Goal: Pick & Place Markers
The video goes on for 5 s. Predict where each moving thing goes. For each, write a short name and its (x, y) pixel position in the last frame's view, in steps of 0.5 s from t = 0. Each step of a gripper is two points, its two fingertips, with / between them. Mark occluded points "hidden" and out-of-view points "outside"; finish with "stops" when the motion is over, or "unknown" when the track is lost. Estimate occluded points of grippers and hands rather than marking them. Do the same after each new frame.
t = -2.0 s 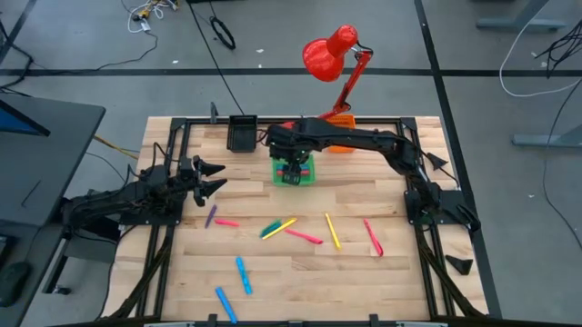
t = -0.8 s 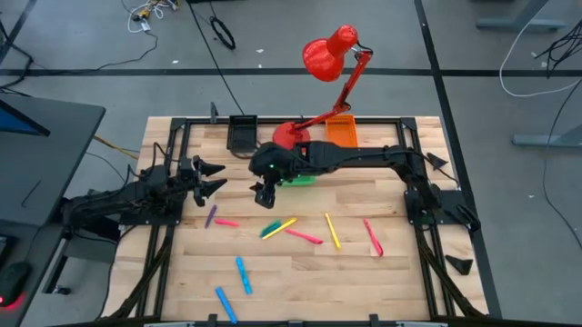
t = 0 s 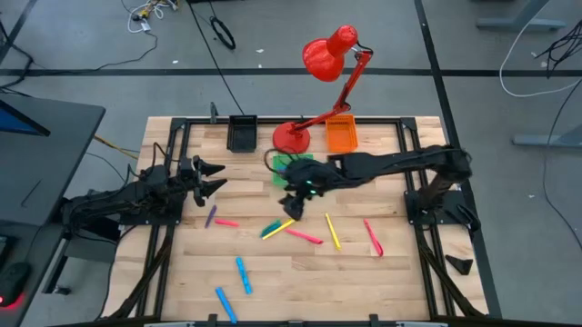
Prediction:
robot's right gripper: (281, 203)/(287, 191) (335, 206)/(339, 194) (357, 197)/(363, 187) (362, 195)/(370, 186) (363, 186)/(374, 181) (363, 196)/(375, 192) (364, 201)/(376, 197) (368, 207)/(380, 204) (367, 214)/(380, 210) (370, 224)/(384, 219) (372, 232)/(385, 227)

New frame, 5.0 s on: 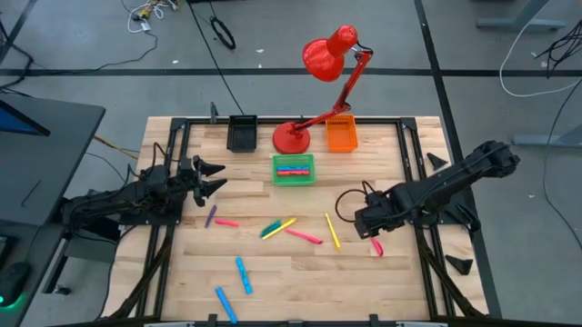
pink marker: (374, 238) (374, 238) (374, 238) (373, 238) (373, 238) (371, 234) (370, 228) (375, 223) (368, 214) (338, 193) (304, 172)
robot's right gripper: (372, 232)/(385, 227) (370, 239)/(383, 234) (370, 239)/(382, 234) (370, 240)/(377, 236) (370, 239)/(371, 239) (365, 236)/(366, 235) (366, 229)/(367, 228) (375, 224)/(376, 223) (366, 212)/(366, 212) (334, 194)/(335, 193) (300, 169)/(301, 169)

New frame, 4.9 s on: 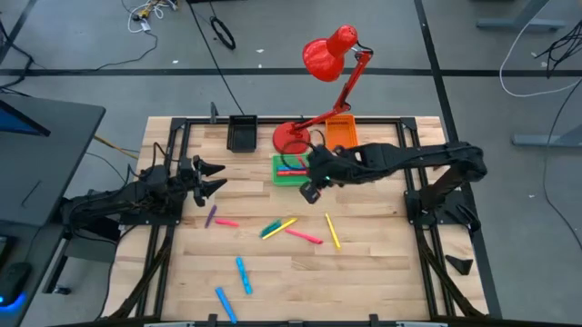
pink marker: (309, 176) (285, 156) (267, 144) (263, 146) (263, 147) (263, 147) (269, 150) (275, 129) (274, 129) (274, 135) (275, 140)
robot's left gripper: (226, 168)/(227, 180) (226, 168)/(227, 180) (226, 168)/(227, 180) (226, 168)/(227, 180) (226, 167)/(227, 180) (226, 173)/(224, 180) (216, 165)/(207, 162) (220, 154)/(210, 148) (235, 149)/(225, 139) (258, 154)/(252, 142) (275, 157)/(271, 144)
robot's right gripper: (307, 174)/(308, 173) (279, 155)/(280, 154) (265, 145)/(266, 144) (261, 147)/(261, 147) (261, 148)/(262, 147) (261, 149)/(262, 148) (263, 149)/(263, 148) (270, 130)/(270, 128) (274, 131)/(274, 130) (274, 136)/(274, 135) (274, 140)/(274, 139)

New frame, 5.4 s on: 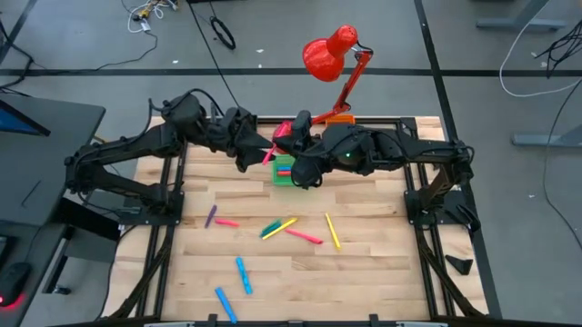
pink marker: (276, 143) (276, 141) (276, 137) (270, 117) (270, 112) (270, 108) (259, 100) (236, 86) (225, 68) (225, 71) (224, 76)
robot's left gripper: (276, 158)/(273, 147) (275, 155)/(274, 153) (273, 154)/(273, 152) (269, 136)/(269, 135) (271, 130)/(270, 131) (276, 125)/(276, 126) (262, 110)/(264, 111) (237, 93)/(240, 94) (226, 83)/(228, 84) (224, 86)/(227, 86) (223, 97)/(225, 97)
robot's right gripper: (276, 142)/(276, 142) (277, 138)/(277, 138) (278, 138)/(277, 132) (281, 134)/(282, 124) (277, 135)/(283, 126) (271, 148)/(276, 142) (271, 145)/(276, 139) (269, 141)/(275, 135) (269, 143)/(274, 136) (268, 150)/(272, 142) (265, 147)/(270, 138)

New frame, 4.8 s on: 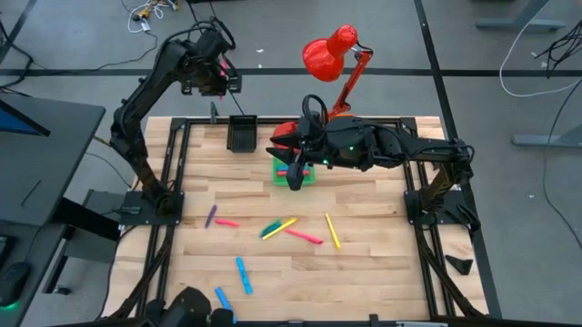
pink marker: (225, 73) (223, 82) (235, 100) (238, 115) (238, 127) (238, 132) (242, 134) (245, 137) (246, 137) (246, 137) hidden
robot's left gripper: (222, 95)/(225, 95) (220, 102)/(222, 102) (231, 115)/(233, 115) (233, 123)/(235, 122) (237, 131)/(239, 131) (237, 138)/(239, 138) (239, 139)/(246, 138) (241, 139)/(248, 138) (242, 129)/(250, 129) (243, 123)/(250, 126) (257, 142)/(261, 148)

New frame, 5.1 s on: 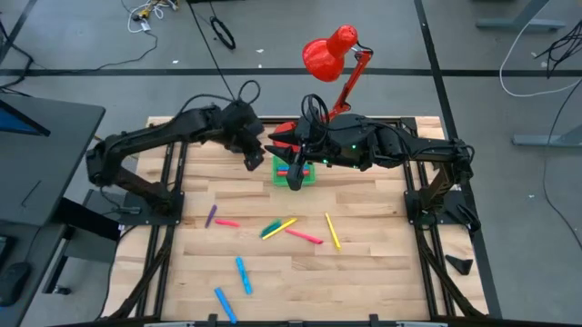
robot's left gripper: (263, 146)/(266, 153) (269, 161)/(270, 171) (267, 168)/(266, 179) (268, 167)/(267, 178) (268, 167)/(268, 177) (268, 167)/(268, 177) (268, 167)/(268, 177) (268, 169)/(267, 179) (268, 170)/(267, 180) stops
robot's right gripper: (265, 147)/(269, 137) (271, 145)/(275, 135) (312, 148)/(318, 142) (331, 169)/(337, 165) (336, 181)/(344, 177) (339, 208)/(347, 205) (334, 222)/(342, 220) (329, 229)/(337, 227) (328, 229)/(336, 227) (328, 225)/(335, 223) (329, 231)/(336, 229)

